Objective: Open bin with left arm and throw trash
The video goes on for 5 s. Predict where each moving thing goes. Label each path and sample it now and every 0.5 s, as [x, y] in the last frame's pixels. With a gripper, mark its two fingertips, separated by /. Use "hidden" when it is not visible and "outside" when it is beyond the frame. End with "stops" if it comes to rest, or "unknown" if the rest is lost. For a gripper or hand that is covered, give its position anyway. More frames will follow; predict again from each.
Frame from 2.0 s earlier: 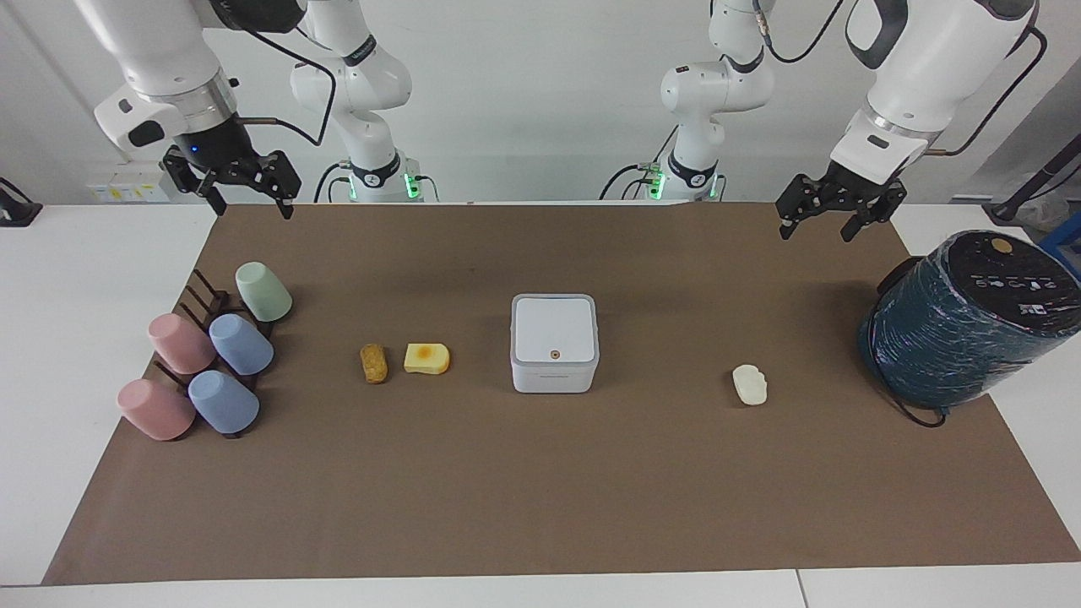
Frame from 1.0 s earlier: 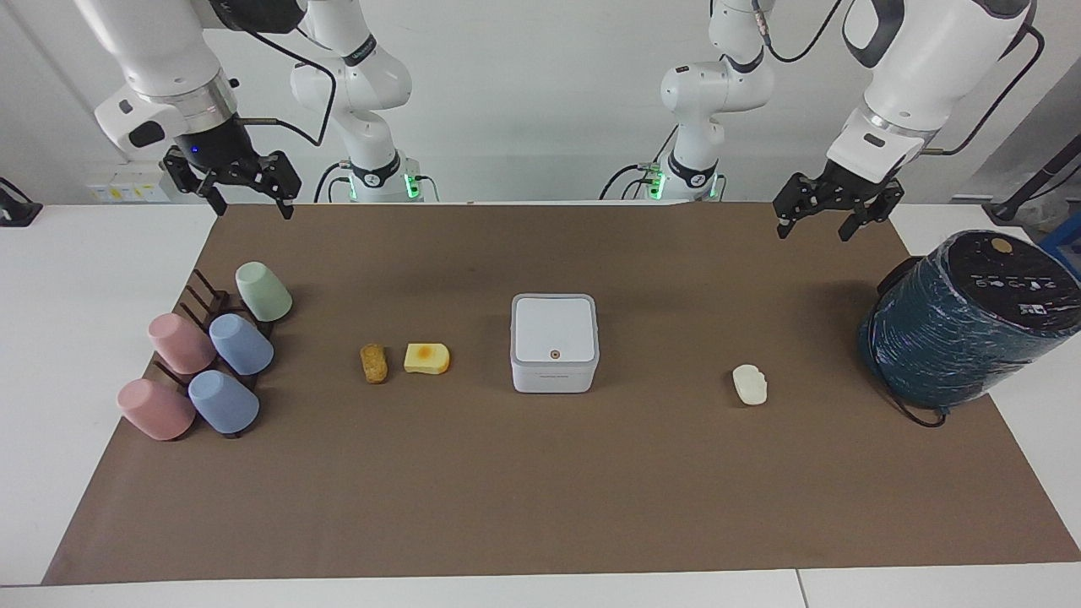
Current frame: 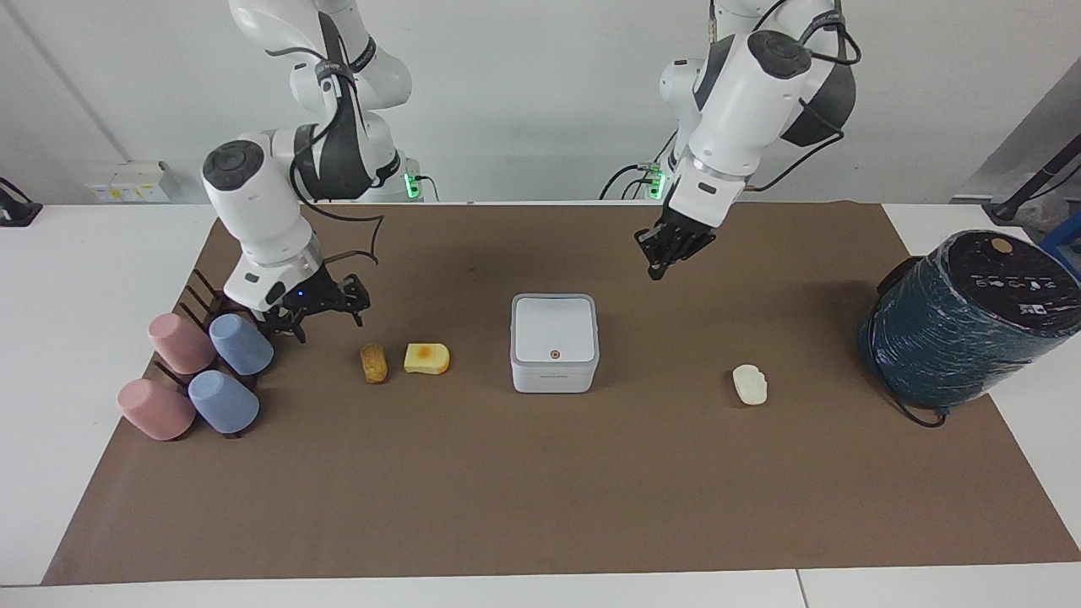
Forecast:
brown food piece: [373, 361] [373, 361] [372, 361] [371, 358] [375, 340] [418, 331] [506, 330] [545, 332] [539, 341] [532, 346] [529, 346]
white food piece: [750, 385] [750, 385] [750, 385] [750, 385] [750, 385] [750, 385] [750, 385] [750, 385] [750, 388] [759, 390] [638, 352]
robot's left gripper: [625, 303]/[625, 303] [590, 333]/[590, 333] [562, 342]/[563, 341] [557, 340]/[558, 340] [604, 300]/[640, 289] [707, 312]/[756, 301] [753, 354]/[802, 353] [734, 386]/[780, 389] [735, 397]/[760, 399] [752, 395]/[764, 396] [634, 357]/[642, 356]
robot's right gripper: [331, 356]/[380, 340] [345, 366]/[391, 349] [360, 366]/[384, 357] [354, 359]/[375, 353] [362, 329]/[385, 326] [466, 315]/[489, 312] [524, 331]/[545, 326] [538, 332]/[559, 326] [533, 332]/[567, 321] [524, 332]/[572, 317] [414, 330]/[470, 321]

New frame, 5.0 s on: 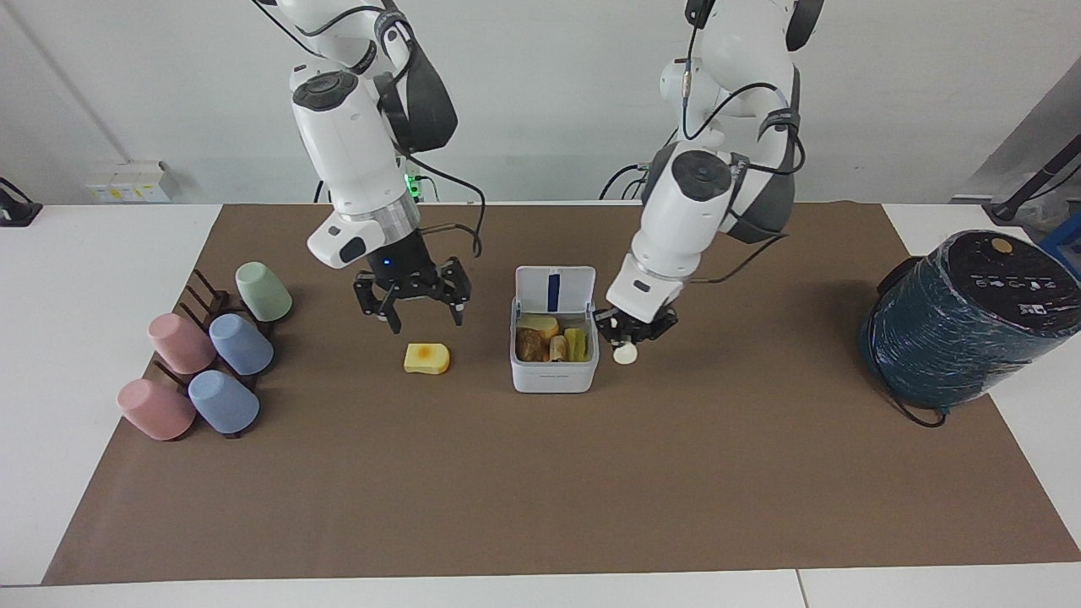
yellow sponge-like piece: [427, 358] [427, 358] [427, 358] [427, 358] [429, 358] [434, 358] [434, 355] [465, 340] [523, 324] [547, 324] [550, 323]
white food piece: [625, 348] [556, 331] stops
robot's left gripper: [620, 352]/[627, 352] [544, 336]/[565, 335] [540, 322]/[590, 319] [657, 301]/[710, 294] [778, 271]/[836, 272] [779, 263]/[835, 263] [774, 264]/[830, 265] [780, 253]/[838, 254] [789, 245]/[847, 245] stops
robot's right gripper: [400, 330]/[457, 323] [371, 340]/[422, 339] [384, 361]/[432, 360] [388, 366]/[435, 365] [396, 365]/[441, 364] [421, 367]/[452, 366] [438, 364]/[442, 364] [459, 356]/[464, 355] [538, 329]/[543, 329] [557, 330]/[560, 330] [558, 330]/[566, 329]

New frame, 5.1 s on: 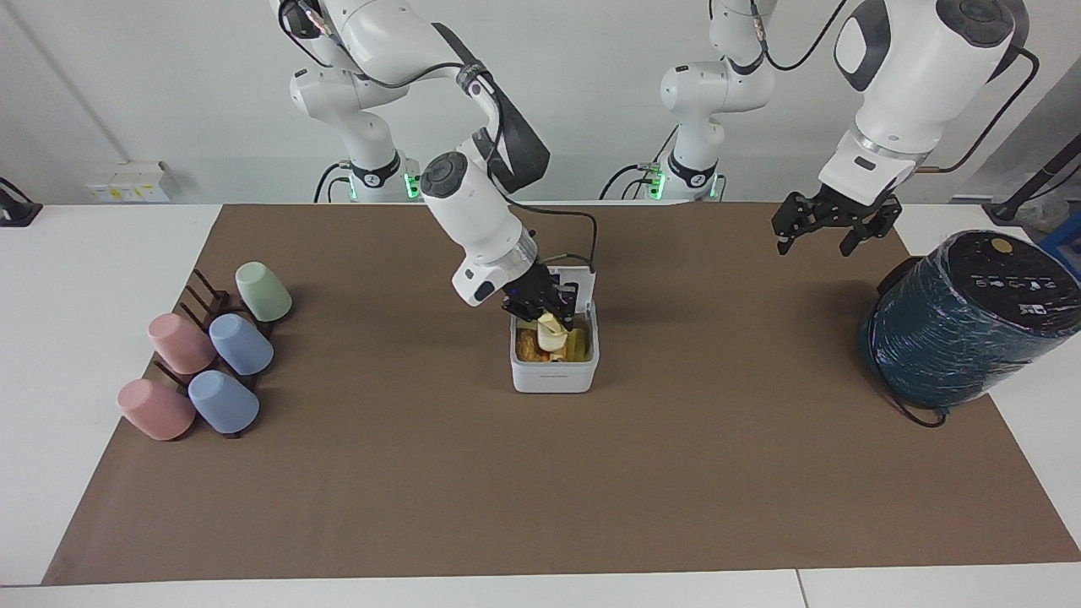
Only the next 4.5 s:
robot's right gripper: [555, 330]/[569, 328] [543, 325]/[585, 320] [537, 325]/[583, 318] [473, 339]/[526, 329] [350, 314]/[410, 316] [263, 254]/[324, 262] [191, 214]/[252, 220] [222, 212]/[284, 214] stops

